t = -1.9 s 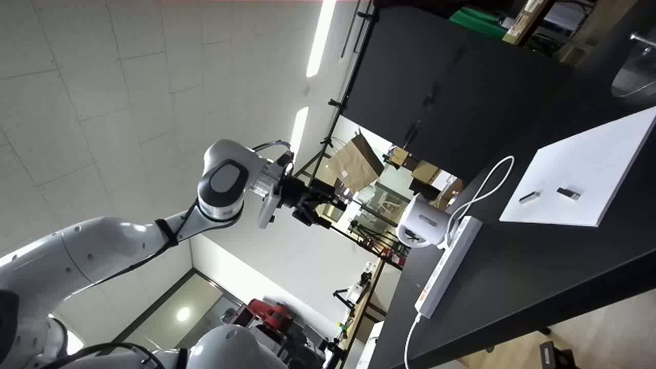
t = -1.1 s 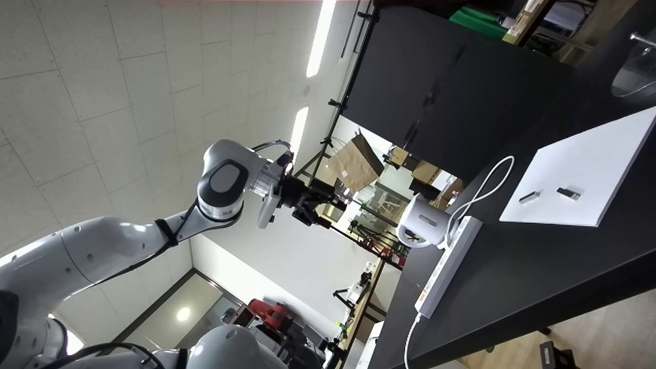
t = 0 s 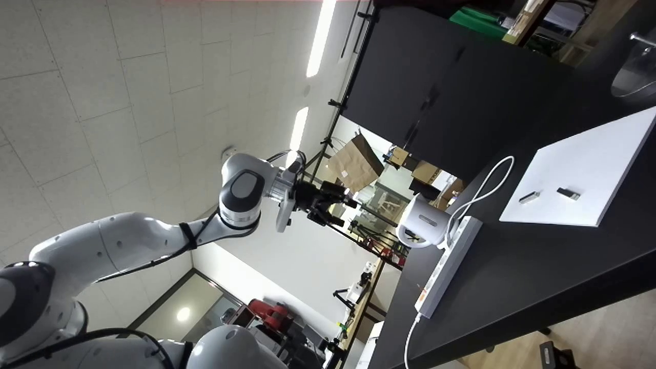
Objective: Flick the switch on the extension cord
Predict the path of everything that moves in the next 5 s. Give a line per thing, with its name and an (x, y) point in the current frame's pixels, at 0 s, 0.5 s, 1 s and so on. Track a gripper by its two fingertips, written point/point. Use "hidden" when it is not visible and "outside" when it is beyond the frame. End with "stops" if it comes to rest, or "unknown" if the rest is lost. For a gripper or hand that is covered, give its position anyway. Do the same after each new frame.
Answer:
gripper: (355, 205)/(344, 223) (370, 211)/(367, 228) (374, 231)/(373, 245) (376, 235)/(375, 249) (376, 235)/(375, 249) (379, 243)/(377, 255) (389, 263)/(388, 269) (395, 275)/(395, 275) (399, 282)/(399, 282) (406, 287)/(406, 287) (410, 286)/(410, 286)

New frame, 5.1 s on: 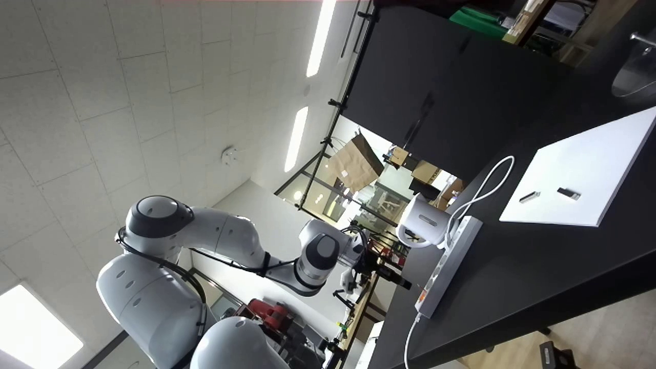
gripper: (411, 286)/(411, 286) (414, 289)/(414, 289) (416, 294)/(416, 294) (420, 295)/(420, 295) (422, 297)/(422, 297) (424, 296)/(424, 296) (423, 295)/(423, 295) (423, 295)/(423, 295) (423, 295)/(423, 295) (422, 295)/(422, 295) (412, 282)/(412, 282)

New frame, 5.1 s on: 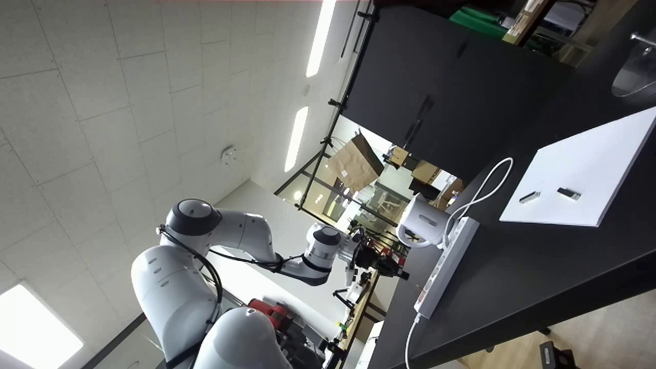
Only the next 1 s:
gripper: (409, 277)/(409, 277) (406, 266)/(405, 269) (401, 255)/(398, 264)

